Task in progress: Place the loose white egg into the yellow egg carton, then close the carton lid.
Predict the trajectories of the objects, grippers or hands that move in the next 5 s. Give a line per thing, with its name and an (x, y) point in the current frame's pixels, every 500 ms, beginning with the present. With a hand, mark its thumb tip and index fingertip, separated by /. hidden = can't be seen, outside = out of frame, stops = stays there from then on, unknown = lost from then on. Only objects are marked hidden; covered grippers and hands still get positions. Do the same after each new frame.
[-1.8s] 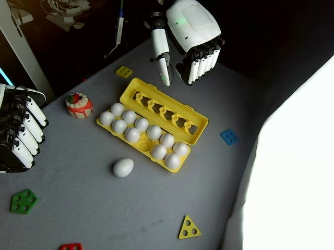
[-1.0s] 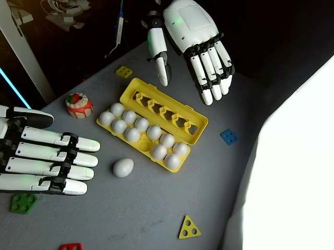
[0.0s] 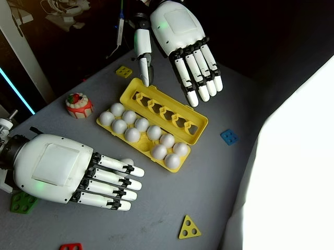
white egg: (123, 168) (123, 168) (123, 168) (123, 168) (123, 168) (123, 168) (123, 168) (127, 159) (133, 145) (139, 136) (144, 133)
left robot hand: (92, 153)/(145, 173) (99, 144)/(147, 168) (112, 148)/(151, 170) (116, 154)/(149, 174) (117, 158)/(147, 176) (119, 160)/(145, 176) (120, 161)/(141, 175) (123, 152)/(143, 165) (128, 138)/(150, 149) (133, 129)/(155, 138) (138, 127)/(160, 136)
right robot hand: (147, 86)/(195, 107) (158, 90)/(202, 109) (160, 92)/(202, 110) (155, 92)/(197, 113) (153, 92)/(193, 111) (150, 92)/(187, 110) (146, 93)/(182, 111) (150, 90)/(187, 108) (161, 86)/(198, 102) (169, 83)/(207, 97) (173, 82)/(211, 96)

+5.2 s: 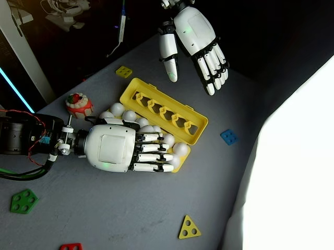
white egg: (147, 133) (148, 137) (145, 143) (145, 143) (145, 143) (145, 143) (145, 143) (145, 143) (144, 144) (142, 146) (140, 147)
yellow egg carton: (152, 125) (152, 125) (152, 125) (152, 125) (152, 125) (152, 125) (152, 125) (152, 125) (152, 126) (151, 127) (148, 130)
left robot hand: (140, 127)/(162, 136) (143, 127)/(167, 140) (144, 116)/(180, 147) (133, 128)/(175, 167) (97, 162)/(137, 203) (65, 164)/(111, 204) (47, 170)/(91, 211) (46, 172)/(88, 216) (48, 168)/(91, 209) (49, 166)/(92, 205) (49, 166)/(92, 206)
right robot hand: (174, 82)/(212, 95) (175, 82)/(212, 95) (178, 81)/(215, 94) (188, 80)/(222, 91) (190, 85)/(215, 95) (186, 90)/(204, 98) (180, 99)/(189, 109) (178, 99)/(186, 108) (176, 100)/(184, 108) (175, 100)/(185, 110) (159, 96)/(173, 113)

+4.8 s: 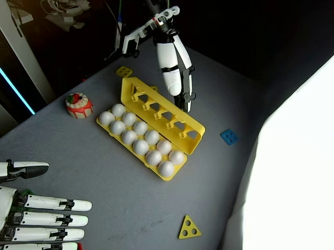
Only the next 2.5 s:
yellow egg carton: (150, 128) (145, 134) (143, 136) stops
left robot hand: (49, 166)/(92, 206) (49, 166)/(91, 206) (49, 166)/(91, 206) (49, 165)/(91, 206) (49, 166)/(82, 206) (49, 167)/(70, 207)
right robot hand: (175, 95)/(187, 111) (134, 97)/(152, 116) (115, 102)/(136, 122) (97, 107)/(121, 128) (120, 103)/(146, 122) (154, 97)/(182, 114)

